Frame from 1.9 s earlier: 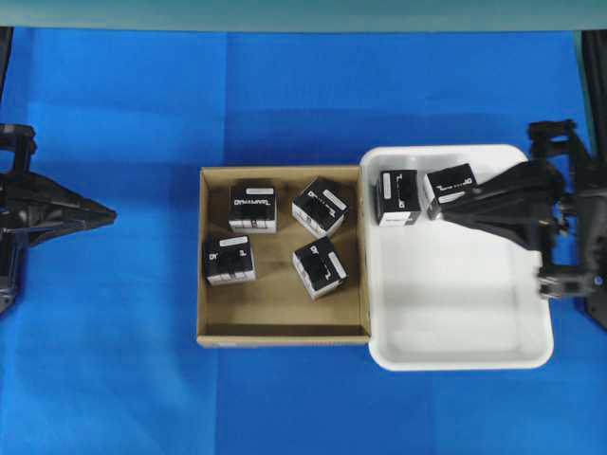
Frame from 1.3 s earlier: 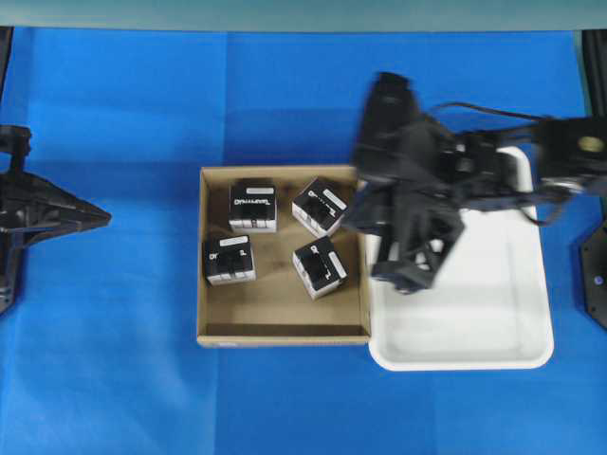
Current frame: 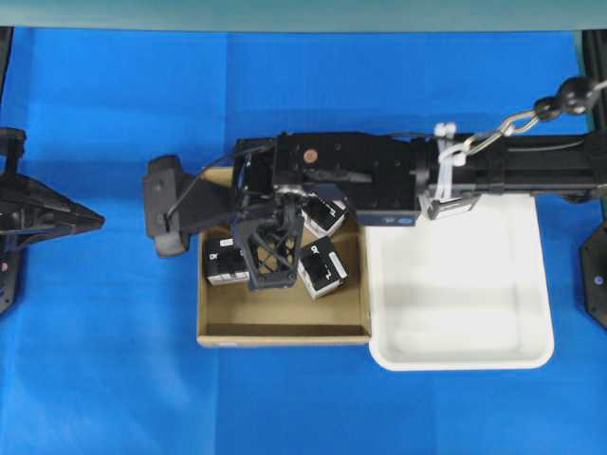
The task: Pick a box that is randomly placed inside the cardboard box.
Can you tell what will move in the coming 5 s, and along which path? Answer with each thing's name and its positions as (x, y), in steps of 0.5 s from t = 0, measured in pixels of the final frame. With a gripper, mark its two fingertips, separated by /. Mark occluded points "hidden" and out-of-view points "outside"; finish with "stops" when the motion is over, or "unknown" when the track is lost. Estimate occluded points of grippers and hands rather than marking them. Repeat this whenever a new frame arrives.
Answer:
small black and white box: (229, 260) (229, 260) (229, 260) (229, 260) (229, 260) (231, 259) (259, 185) (360, 182) (417, 220) (419, 237) (411, 249)
robot's right gripper: (244, 240)/(243, 235) (233, 280)/(223, 214) (230, 296)/(219, 234) (230, 296)/(219, 236) (230, 298)/(220, 240) (229, 284)/(223, 246) (248, 221)/(243, 175) (367, 218)/(365, 170) (421, 251)/(422, 208) (419, 273)/(419, 234) (410, 281)/(409, 244)

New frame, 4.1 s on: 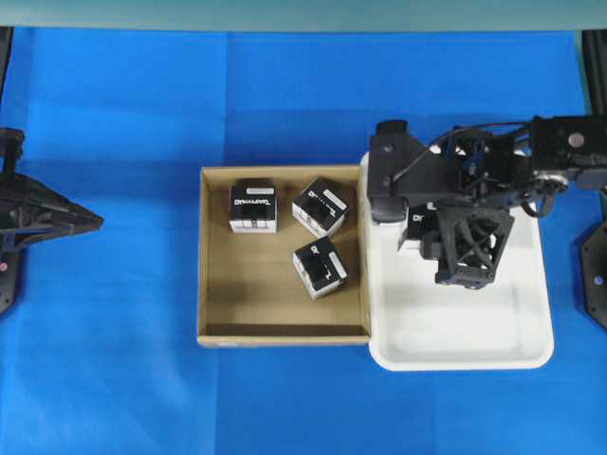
small black and white box: (425, 228) (417, 240) (410, 251) (407, 255) stops
robot's right gripper: (423, 256)/(423, 214) (415, 276)/(415, 237) (407, 281)/(406, 244) (403, 282)/(402, 245) (402, 286)/(401, 238) (396, 285)/(396, 228) (384, 265)/(388, 201) (379, 239)/(385, 168) (391, 234)/(396, 161) (433, 224)/(434, 145) (482, 230)/(478, 148)

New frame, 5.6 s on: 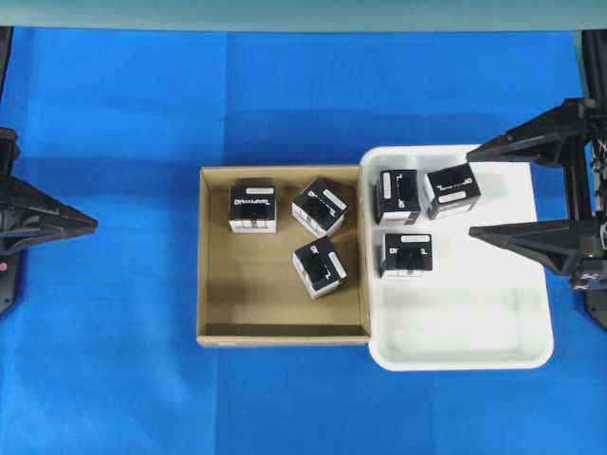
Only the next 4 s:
robot's right gripper: (482, 236)/(476, 154) (477, 238)/(472, 157) (476, 243)/(470, 162) (476, 241)/(470, 159) (476, 240)/(470, 157) (471, 242)/(465, 160) stops

